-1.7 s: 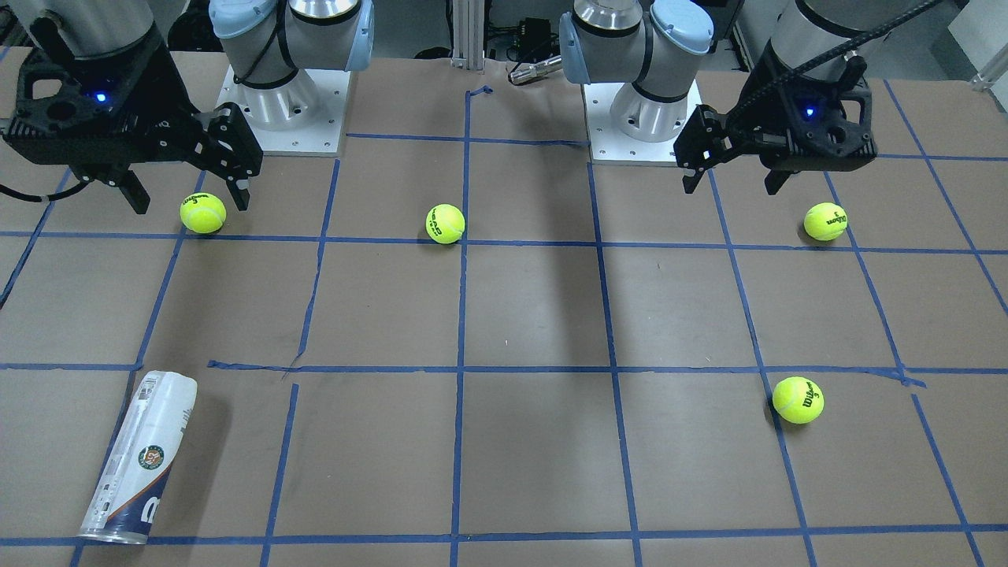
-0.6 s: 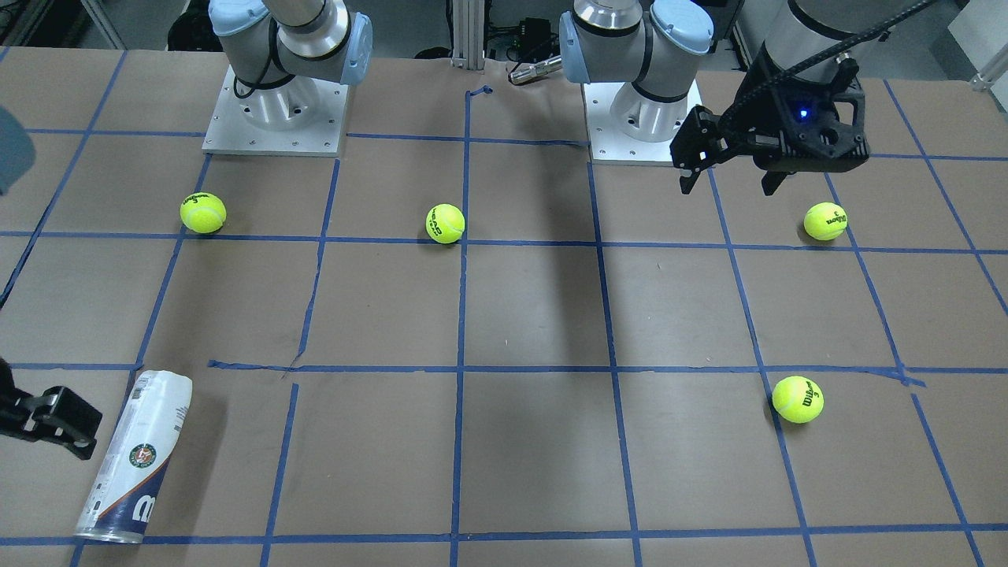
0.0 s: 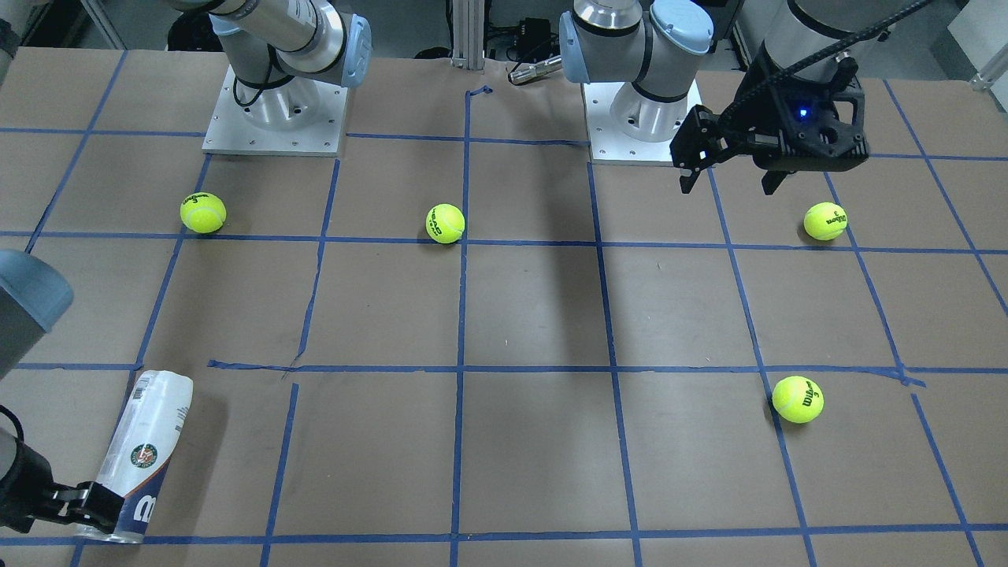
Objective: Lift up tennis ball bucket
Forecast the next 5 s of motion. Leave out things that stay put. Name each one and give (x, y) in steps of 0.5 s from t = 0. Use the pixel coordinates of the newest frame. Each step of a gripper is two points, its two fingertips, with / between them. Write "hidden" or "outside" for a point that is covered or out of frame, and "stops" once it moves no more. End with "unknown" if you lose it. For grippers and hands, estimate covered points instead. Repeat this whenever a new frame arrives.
white and blue tennis ball can: (139, 457) (139, 447) (140, 438) (194, 423) (301, 402) (408, 381) (468, 371) (472, 372) stops
robot's left gripper: (762, 191)/(687, 190) (762, 190)/(687, 190) (763, 190)/(688, 190) (762, 190)/(687, 189) (766, 189)/(691, 189) (795, 194)/(719, 195) (797, 194)/(720, 194) (800, 193)/(723, 194) (803, 193)/(727, 194) (802, 201)/(726, 202) (779, 243)/(708, 244)
robot's right gripper: (109, 526)/(32, 525) (145, 537)/(76, 538) (146, 536)/(85, 536) (213, 486)/(147, 499) (450, 396)/(405, 440) (532, 344)/(530, 392) (544, 349)/(553, 392) (543, 349)/(549, 392) (543, 346)/(546, 396) (545, 344)/(547, 397) (455, 329)/(433, 390)

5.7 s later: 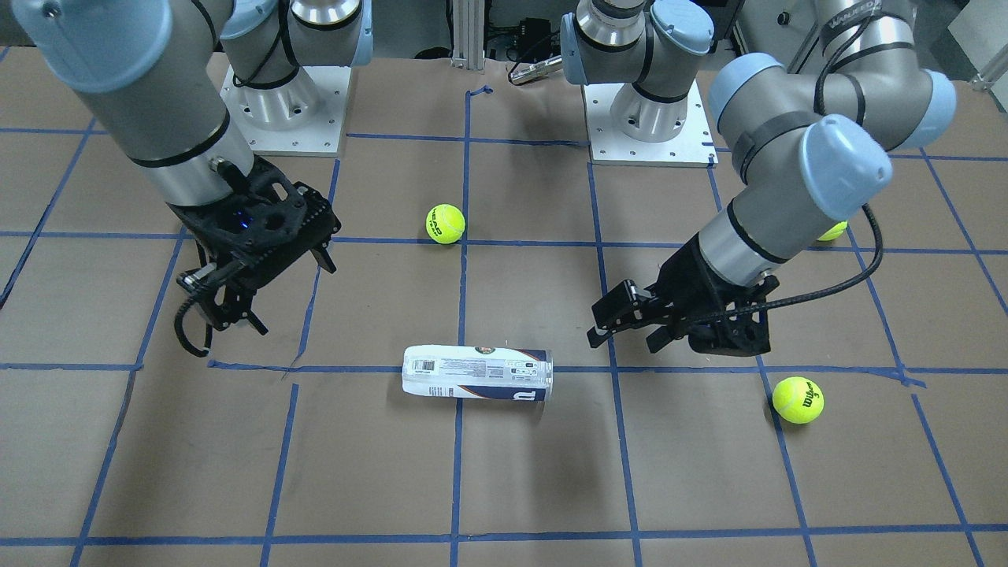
white and blue tennis ball can: (477, 373) (477, 373) (477, 373) (477, 373) (503, 392) (530, 411) (554, 420) (574, 417) stops
robot's left gripper: (647, 345)/(593, 341) (592, 378)/(544, 375) (554, 380)/(507, 378) (535, 377)/(490, 375) (509, 375)/(485, 377) (510, 405)/(505, 407) (580, 441)/(578, 442) (595, 435)/(592, 435) (565, 416)/(562, 416) (559, 424)/(556, 424) (560, 436)/(546, 434)
robot's right gripper: (332, 271)/(270, 327) (318, 234)/(238, 272) (301, 219)/(214, 247) (256, 202)/(162, 211) (266, 190)/(175, 196) stops

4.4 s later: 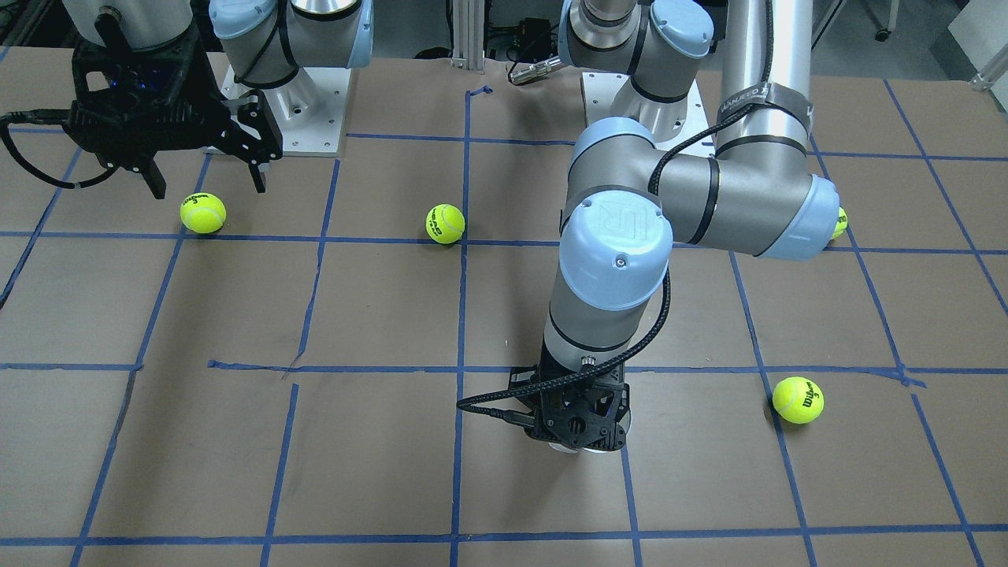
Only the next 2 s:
robot's left gripper: (559, 421)/(557, 421) (557, 436)/(551, 435) (582, 414)/(518, 409) (620, 347)/(540, 343) (703, 274)/(621, 277)

